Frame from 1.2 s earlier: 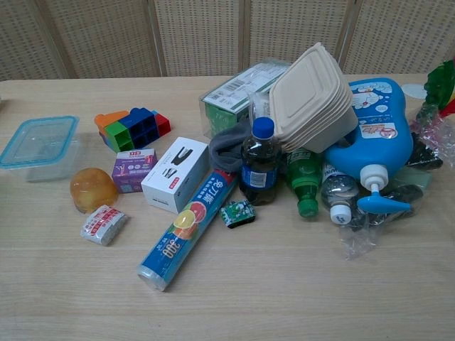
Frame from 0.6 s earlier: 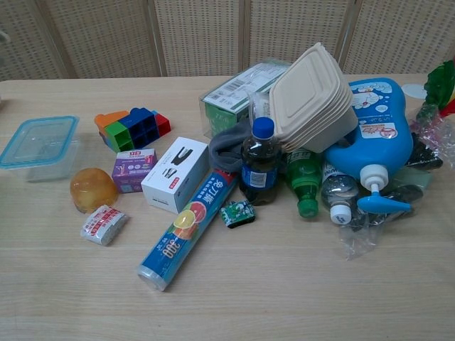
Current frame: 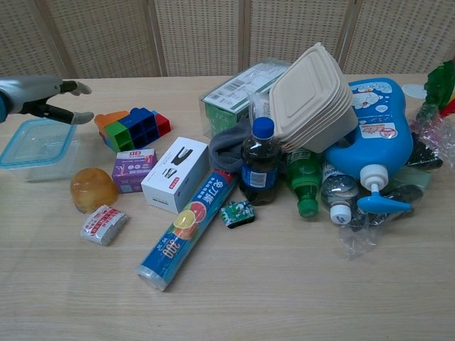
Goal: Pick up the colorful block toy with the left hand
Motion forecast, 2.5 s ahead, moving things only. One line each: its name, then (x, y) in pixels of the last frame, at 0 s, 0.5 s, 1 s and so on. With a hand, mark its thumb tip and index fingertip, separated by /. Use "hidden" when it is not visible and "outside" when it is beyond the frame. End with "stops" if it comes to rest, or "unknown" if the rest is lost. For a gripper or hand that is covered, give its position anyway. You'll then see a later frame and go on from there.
colorful block toy: (132, 129) (132, 129) (135, 128) (138, 116) (134, 69) hidden
five-fingered robot hand: (92, 115)/(91, 92) (128, 127)/(123, 102) (139, 136)/(139, 106) (137, 131)/(144, 94) (133, 86)/(138, 43) outside

